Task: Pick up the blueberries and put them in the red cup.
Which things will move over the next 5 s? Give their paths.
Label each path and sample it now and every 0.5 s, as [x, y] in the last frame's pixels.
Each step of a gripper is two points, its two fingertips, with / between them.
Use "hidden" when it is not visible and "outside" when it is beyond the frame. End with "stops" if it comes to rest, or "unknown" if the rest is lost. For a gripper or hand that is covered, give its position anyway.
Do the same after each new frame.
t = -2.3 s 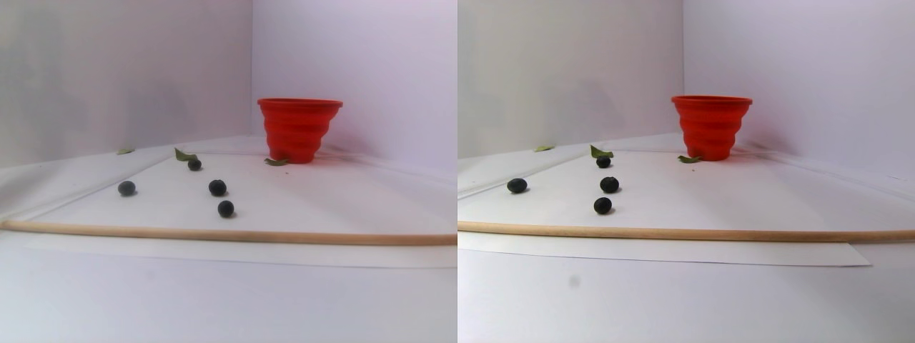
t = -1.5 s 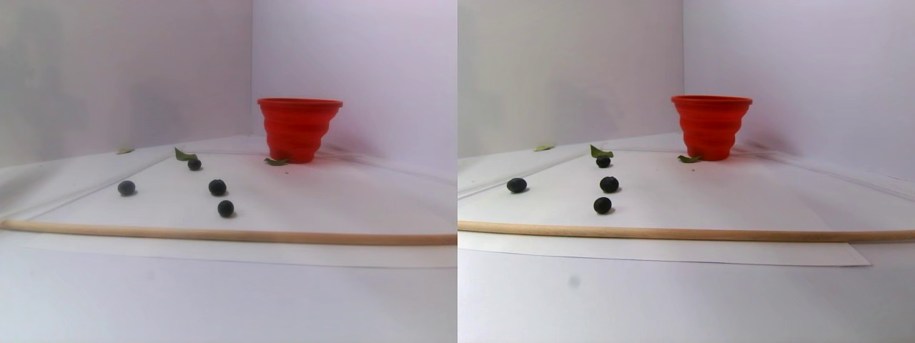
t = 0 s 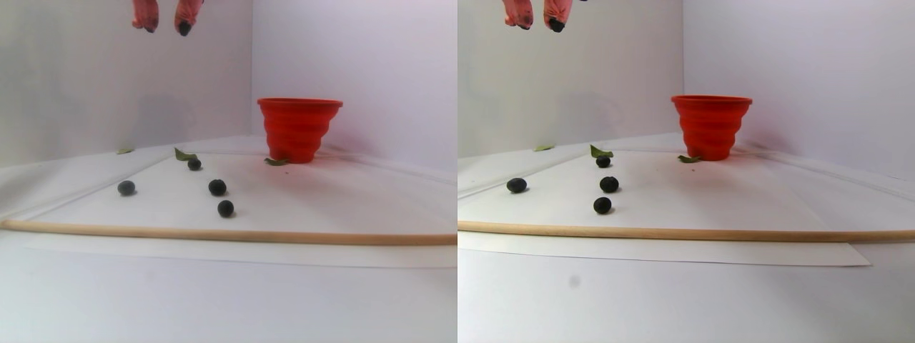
black gripper with pink fingertips: [150, 30]/[183, 33] [167, 63]/[201, 65] [179, 86]/[215, 87] [185, 106]/[222, 107] [190, 127]/[228, 127] [195, 147]/[233, 146] [199, 162]/[237, 160] [201, 174]/[238, 171] [196, 182]/[234, 177] [197, 183]/[233, 179] [199, 190]/[233, 184]

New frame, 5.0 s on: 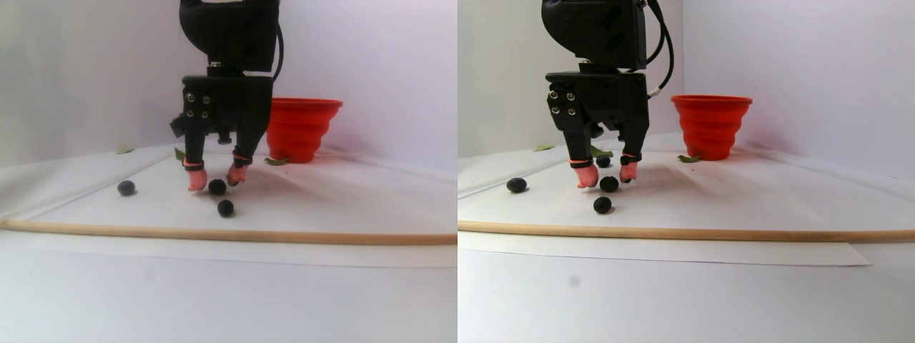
blueberry: [217, 187] [217, 187] [220, 187] [219, 179] [221, 157] [225, 138] [234, 121] [246, 105] [259, 89] [272, 73] hidden
black gripper with pink fingertips: [199, 190]/[233, 184] [201, 192]/[233, 187] [204, 193]/[233, 187] [204, 184]/[233, 178] [205, 163]/[233, 157] [209, 142]/[236, 138] [220, 125]/[247, 121] [232, 109]/[259, 104] [245, 94]/[271, 88] [259, 79]/[283, 72] [268, 78]/[292, 71]

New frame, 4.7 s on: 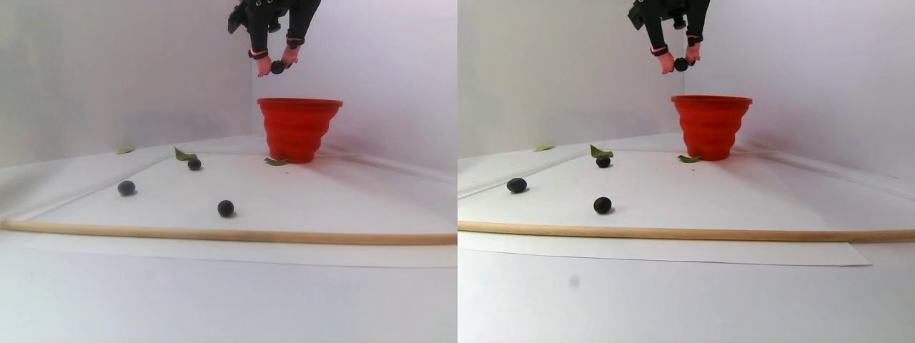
black gripper with pink fingertips: [265, 73]/[287, 66] [271, 81]/[295, 74] [276, 88]/[300, 81] [272, 88]/[298, 81] [259, 75]/[286, 70] [246, 66]/[275, 62] [234, 68]/[265, 64] [225, 75]/[259, 72] [216, 85]/[254, 83] [209, 97]/[251, 96] [206, 111]/[248, 109]

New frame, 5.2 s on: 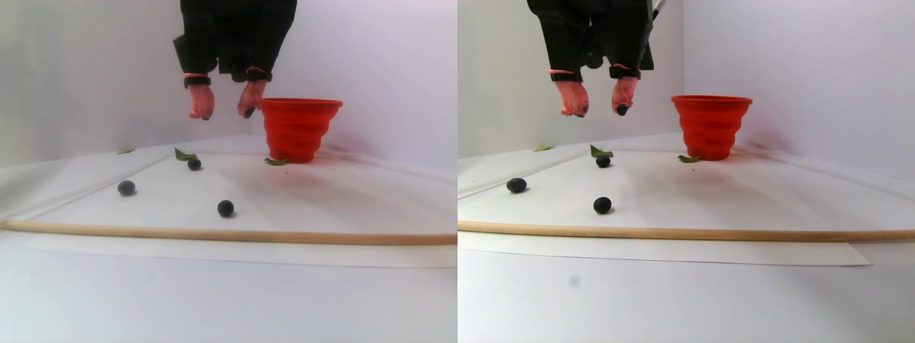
black gripper with pink fingertips: [204, 117]/[246, 116] [203, 139]/[246, 137] [201, 158]/[245, 156] [202, 175]/[245, 171] [204, 190]/[246, 186] [203, 199]/[244, 195] [202, 207]/[242, 203] [204, 212]/[242, 207] [208, 214]/[242, 209] [211, 213]/[243, 207] [215, 205]/[245, 200]

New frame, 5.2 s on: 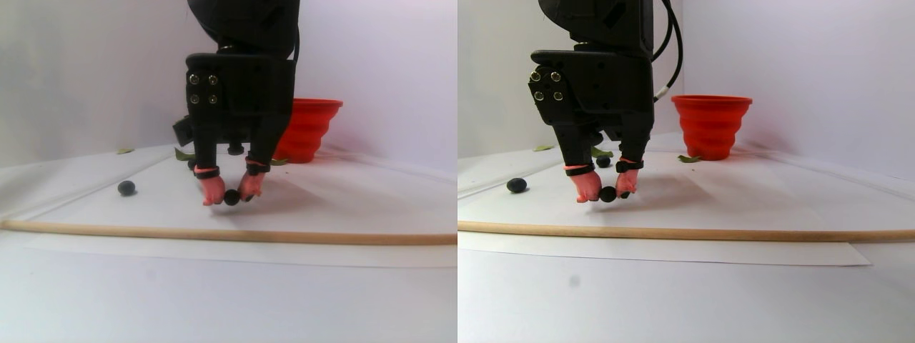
blueberry: [232, 197] [232, 173] [241, 147] [251, 123] [258, 101] [269, 88] [282, 81] hidden hidden hidden hidden
black gripper with pink fingertips: [216, 202]/[246, 197] [217, 177]/[246, 173] [227, 151]/[253, 146] [238, 128]/[262, 122] [247, 106]/[269, 99] [258, 93]/[279, 86] [272, 87]/[290, 80] [273, 89]/[296, 81] [262, 83]/[286, 76] [240, 84]/[266, 78] [218, 85]/[245, 81]

